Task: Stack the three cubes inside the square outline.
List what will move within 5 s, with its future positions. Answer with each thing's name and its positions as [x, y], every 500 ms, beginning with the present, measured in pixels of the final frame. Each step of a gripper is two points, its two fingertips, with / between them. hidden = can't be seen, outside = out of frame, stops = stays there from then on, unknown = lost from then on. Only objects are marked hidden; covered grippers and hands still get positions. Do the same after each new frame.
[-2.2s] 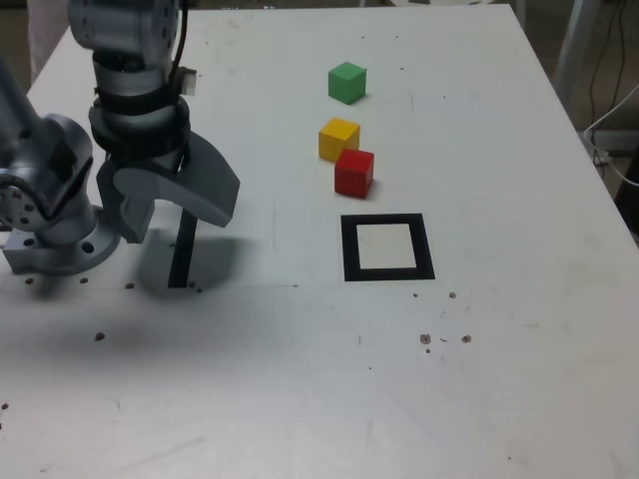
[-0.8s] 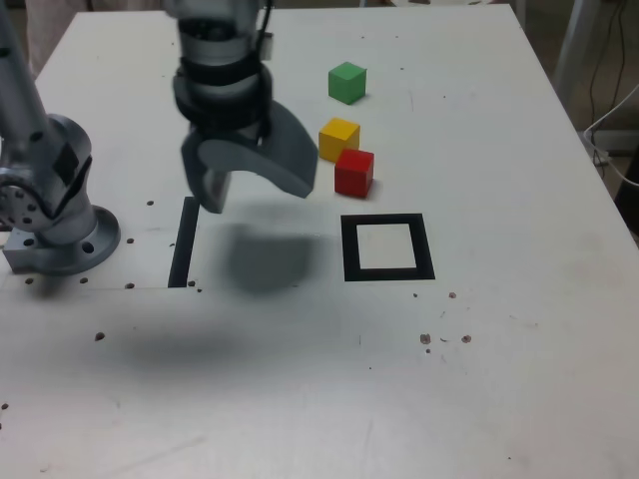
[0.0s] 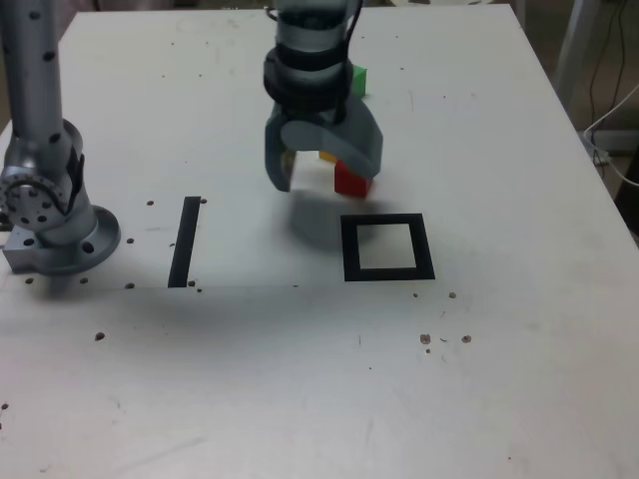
red cube: [354, 173] [354, 173] [354, 173] [351, 173] [347, 171] [357, 188] [372, 217] [382, 235] [387, 234] stops
gripper: [373, 190]/[293, 177] [386, 188]/[312, 172] [383, 201]/[325, 186] [354, 191]/[331, 184] [356, 186]/[332, 180] [367, 213]/[340, 210] [383, 235]/[355, 232] [390, 258]/[363, 255] [395, 252]/[368, 249] [445, 253]/[368, 244] [438, 247]/[358, 237]

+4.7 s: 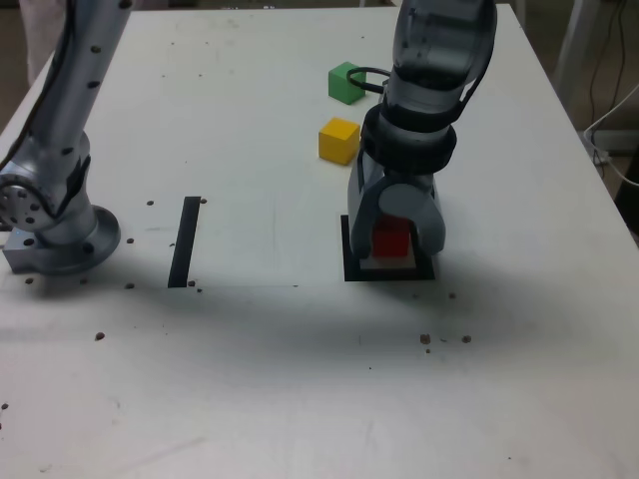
yellow cube: [339, 141] [339, 141] [339, 141] [339, 141] [339, 141] [336, 140] [332, 140] [339, 133] [358, 137] [382, 170] [388, 190]
gripper: [445, 253]/[367, 244] [418, 213]/[339, 205] [373, 143]/[296, 129] [367, 136]/[296, 110] [370, 160]/[309, 134] [340, 156]/[319, 147] [340, 158]/[319, 150] [350, 148]/[327, 141] [366, 159]/[340, 154] [392, 190]/[364, 185] [395, 215]/[369, 210]

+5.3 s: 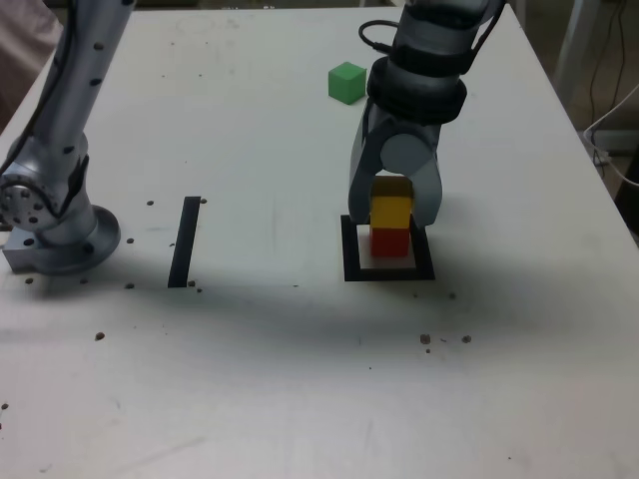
green cube: [347, 83] [347, 83] [347, 83] [347, 83] [347, 83] [347, 83] [345, 83] [339, 84] [336, 79] [342, 68] [368, 91]
gripper: [399, 222]/[372, 216] [444, 231]/[371, 215] [445, 227]/[361, 207] [398, 129]/[318, 115] [383, 76]/[314, 77] [386, 69]/[327, 74] [370, 97]/[323, 97] [340, 103]/[322, 102] [340, 103]/[323, 102] [352, 87]/[332, 86] [380, 115]/[356, 112]

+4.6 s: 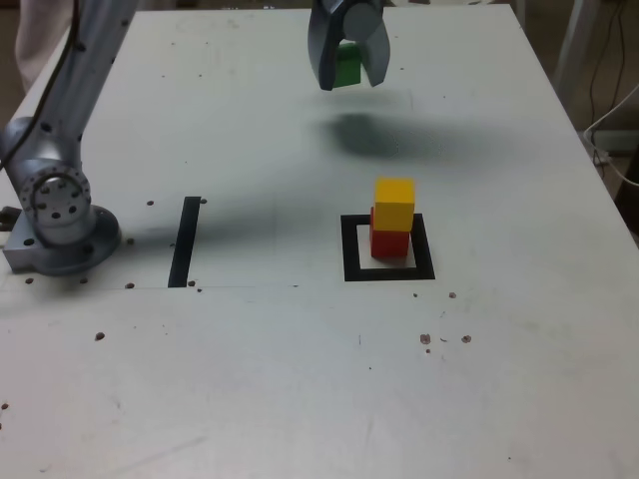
green cube: [344, 65] [373, 98] [381, 129] [388, 157] [393, 165] [394, 171] [398, 173] [402, 175] stops
gripper: [356, 86]/[335, 84] [383, 124]/[358, 121] [389, 167]/[362, 162] [397, 188]/[369, 182] [401, 195]/[374, 189] [402, 200]/[374, 193] [423, 210]/[369, 196] [459, 216]/[366, 192] [450, 220]/[358, 195] [424, 163]/[328, 144] [323, 162]/[228, 147]

